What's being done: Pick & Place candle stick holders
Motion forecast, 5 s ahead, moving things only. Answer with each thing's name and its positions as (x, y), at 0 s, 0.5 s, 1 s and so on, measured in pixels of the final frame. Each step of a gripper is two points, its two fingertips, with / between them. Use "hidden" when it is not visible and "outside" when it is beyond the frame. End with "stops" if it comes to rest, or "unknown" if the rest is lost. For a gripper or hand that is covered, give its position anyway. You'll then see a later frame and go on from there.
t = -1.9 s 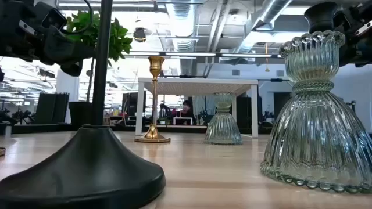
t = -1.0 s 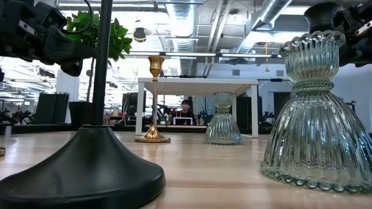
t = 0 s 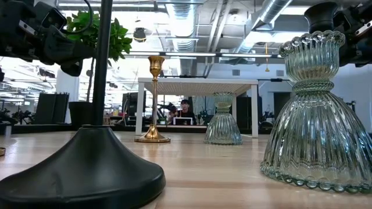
robot's left gripper: (95, 52)/(95, 51) (96, 53)/(96, 52) (97, 52)/(96, 51) (97, 50)/(97, 49) (101, 53)/(101, 52) (124, 56)/(124, 56) (129, 80)/(129, 80) (134, 92)/(134, 92) (145, 91)/(144, 87) (157, 102)/(157, 92) (163, 101)/(163, 96)
robot's right gripper: (296, 49)/(296, 49) (296, 49)/(296, 49) (296, 49)/(296, 49) (296, 46)/(296, 46) (292, 42)/(292, 42) (283, 41)/(283, 41) (270, 36)/(270, 36) (267, 30)/(267, 30) stops

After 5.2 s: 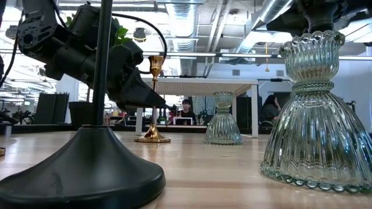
gold candlestick holder: (154, 100) (151, 99) (161, 26) (167, 42) (174, 57) (172, 60) (169, 62) stops
robot's left gripper: (163, 99)/(163, 97) (158, 92)/(158, 91) (170, 25)/(170, 24) (166, 43)/(166, 42) (176, 66)/(177, 66) (173, 70)/(173, 70) (169, 74)/(170, 74) (168, 75)/(170, 74) (167, 76)/(173, 75) (162, 71)/(170, 70) (162, 42)/(168, 38)

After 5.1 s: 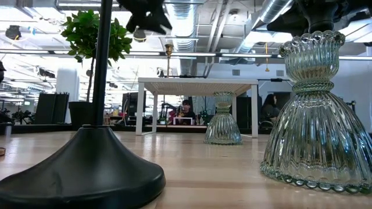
robot's left gripper: (165, 34)/(170, 29) (159, 19)/(159, 19) (117, 3)/(117, 3) (113, 22)/(113, 22) (109, 21)/(109, 21) (118, 16)/(118, 16) (122, 10)/(122, 9) stops
robot's right gripper: (267, 28)/(267, 28) (268, 23)/(268, 23) (270, 18)/(270, 18) (267, 30)/(267, 30) (268, 35)/(268, 35) (270, 52)/(270, 52) (254, 79)/(253, 82) (238, 91)/(236, 100) (215, 96)/(217, 105) (211, 103)/(213, 113) (211, 106)/(212, 111)

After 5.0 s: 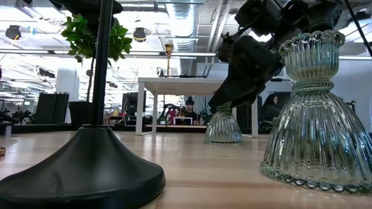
ribbed glass candlestick holder: (223, 117) (217, 98) (209, 31) (221, 54) (221, 70) (225, 72) (227, 72) (227, 72) (225, 72) stops
robot's right gripper: (211, 106)/(212, 111) (202, 82)/(203, 88) (201, 15)/(203, 24) (212, 45)/(216, 49) (212, 64)/(217, 67) (217, 67)/(222, 70) (218, 69)/(223, 71) (218, 68)/(223, 71) (214, 56)/(220, 60) (215, 37)/(218, 41) (219, 30)/(219, 30)

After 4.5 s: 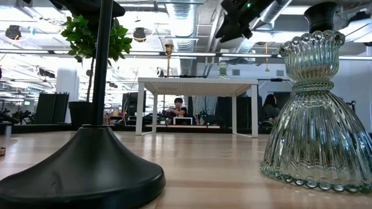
black candlestick holder: (320, 83) (320, 83) (320, 83) (320, 83) (320, 83) (320, 83) (320, 83) (320, 83) (318, 82) (313, 80) (287, 66)
robot's right gripper: (215, 37)/(218, 41) (219, 30)/(219, 30) (237, 2)/(237, 2) (282, 7)/(282, 7) (329, 19)/(329, 19) outside outside (355, 85)/(339, 95) (335, 62)/(316, 83) (310, 61)/(305, 68) (287, 63)/(287, 63)

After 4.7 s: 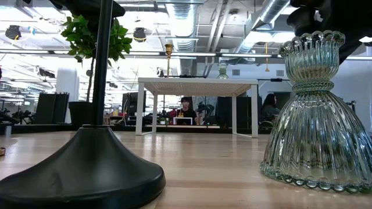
black candlestick holder: (310, 79) (271, 58) (231, 37) (199, 23) (197, 40) (194, 57) (194, 59) (196, 60) (195, 60) stops
robot's right gripper: (307, 63)/(306, 64) (266, 47)/(266, 47) (230, 3)/(230, 3) (192, 17)/(192, 17) (186, 39)/(186, 39) (190, 55)/(190, 55) (191, 57)/(191, 57) (192, 59)/(193, 60) (191, 58)/(192, 59) (191, 59)/(193, 60) (200, 59)/(202, 62)

